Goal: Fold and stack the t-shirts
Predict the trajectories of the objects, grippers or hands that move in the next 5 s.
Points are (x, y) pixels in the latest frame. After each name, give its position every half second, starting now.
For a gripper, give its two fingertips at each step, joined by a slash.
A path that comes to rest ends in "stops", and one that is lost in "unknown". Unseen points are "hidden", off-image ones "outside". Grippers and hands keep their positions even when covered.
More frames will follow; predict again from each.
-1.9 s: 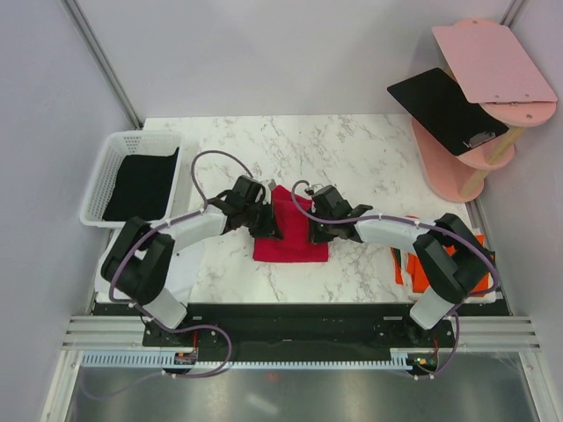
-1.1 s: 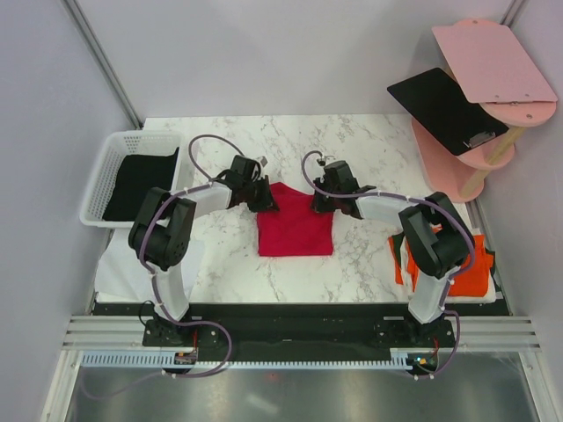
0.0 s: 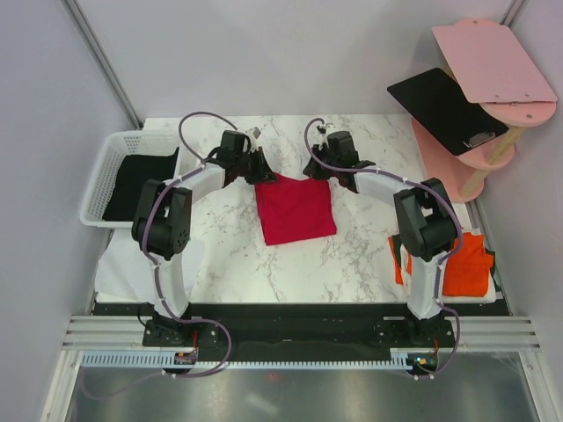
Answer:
stack of folded orange, white and dark t-shirts: (442, 263) (442, 263) (442, 263) (442, 263) (442, 263) (442, 262) (426, 251) (396, 231) (391, 228) stops
robot's left gripper: (277, 179)/(277, 179) (275, 188)/(275, 188) (271, 181)/(276, 181) (272, 199)/(287, 198) (272, 201)/(287, 200) (272, 201)/(287, 200) (269, 202)/(284, 201) (255, 202)/(276, 200) (253, 223)/(269, 221) (268, 217)/(268, 217) (258, 214)/(258, 214)
robot's right gripper: (305, 172)/(305, 172) (311, 176)/(311, 176) (338, 132)/(367, 131) (378, 225)/(400, 213) (382, 244)/(402, 235) (398, 254)/(399, 254) (383, 240)/(383, 240) (346, 222)/(349, 220) (323, 190)/(338, 188) (307, 205)/(328, 206) (308, 208)/(329, 209)

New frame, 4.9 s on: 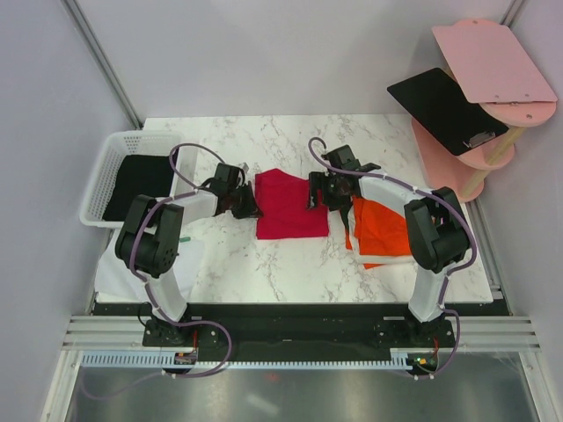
folded red t-shirt: (291, 206) (288, 204) (288, 204) (301, 205) (328, 205) (363, 211) (380, 215) (392, 217) stops
robot's left gripper: (261, 214)/(261, 214) (258, 214)/(258, 214) (257, 214)/(257, 214) (256, 209)/(275, 205) (254, 208)/(274, 204) (253, 212)/(274, 207) (253, 217)/(274, 212) (256, 221)/(277, 216) (266, 222)/(288, 219) (331, 202)/(338, 203) (357, 224)/(370, 226)
robot's right gripper: (308, 209)/(329, 209) (304, 205)/(324, 206) (306, 204)/(306, 204) (318, 192)/(318, 192) (329, 189)/(329, 189) (373, 198)/(373, 198) (401, 205)/(401, 205) (421, 219)/(421, 219) (409, 209)/(441, 211) (396, 198)/(429, 202) (389, 201)/(420, 205)

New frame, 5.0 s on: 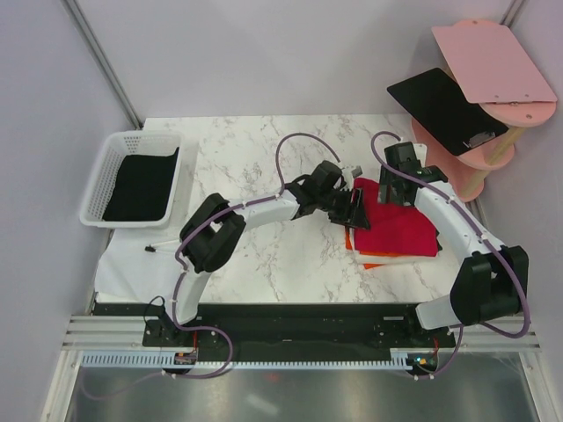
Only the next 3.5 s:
folded red t-shirt: (393, 219) (397, 221) (398, 224) (393, 224) (393, 224) (411, 229) (431, 234) (451, 239)
stack of folded orange, white and dark t-shirts: (391, 228) (391, 229) (393, 231) (391, 231) (391, 231) (407, 237) (426, 243) (445, 248)
robot's left gripper: (358, 226)/(370, 228) (369, 235)/(369, 235) (375, 251)/(375, 251) (327, 240)/(352, 248) (267, 223)/(293, 222) (258, 222)/(284, 221) stops
robot's right gripper: (390, 201)/(421, 204) (393, 203)/(423, 206) (388, 212)/(418, 213) (374, 190)/(401, 192) (335, 210)/(335, 210) (346, 224)/(346, 224) (383, 235)/(383, 235) (400, 237)/(400, 237)

